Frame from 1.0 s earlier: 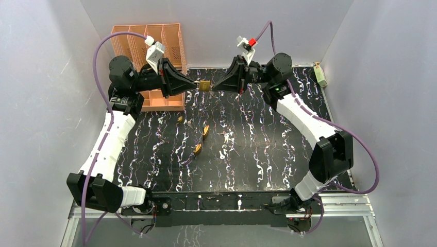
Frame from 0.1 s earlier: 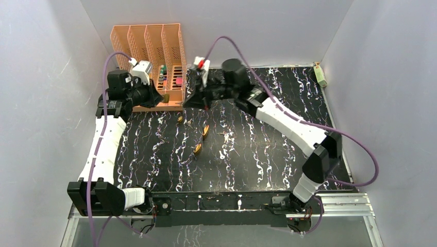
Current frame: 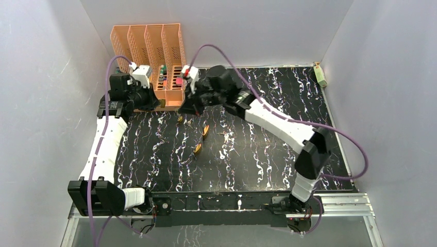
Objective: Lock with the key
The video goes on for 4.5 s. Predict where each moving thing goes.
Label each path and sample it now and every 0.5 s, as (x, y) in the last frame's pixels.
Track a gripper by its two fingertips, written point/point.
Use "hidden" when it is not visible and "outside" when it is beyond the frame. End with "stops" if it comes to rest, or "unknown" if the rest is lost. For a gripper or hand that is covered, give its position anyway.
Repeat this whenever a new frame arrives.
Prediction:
brass padlock: (160, 103) (160, 124) (164, 137) stops
small silver key: (178, 111) (180, 123) hidden hidden (178, 143) stops
robot's left gripper: (158, 102)/(159, 102) (159, 124)/(160, 124) (162, 134)/(163, 134) (162, 135)/(163, 135) (161, 132)/(167, 133) (158, 111)/(168, 112) (152, 91)/(172, 92) (156, 78)/(176, 81) stops
robot's right gripper: (178, 110)/(178, 110) (182, 128)/(182, 128) (180, 140)/(180, 140) (180, 143)/(180, 143) (175, 142)/(181, 138) (172, 120)/(186, 110) (205, 93)/(223, 86) (243, 90)/(265, 87) (250, 96)/(271, 93) (249, 97)/(269, 94)

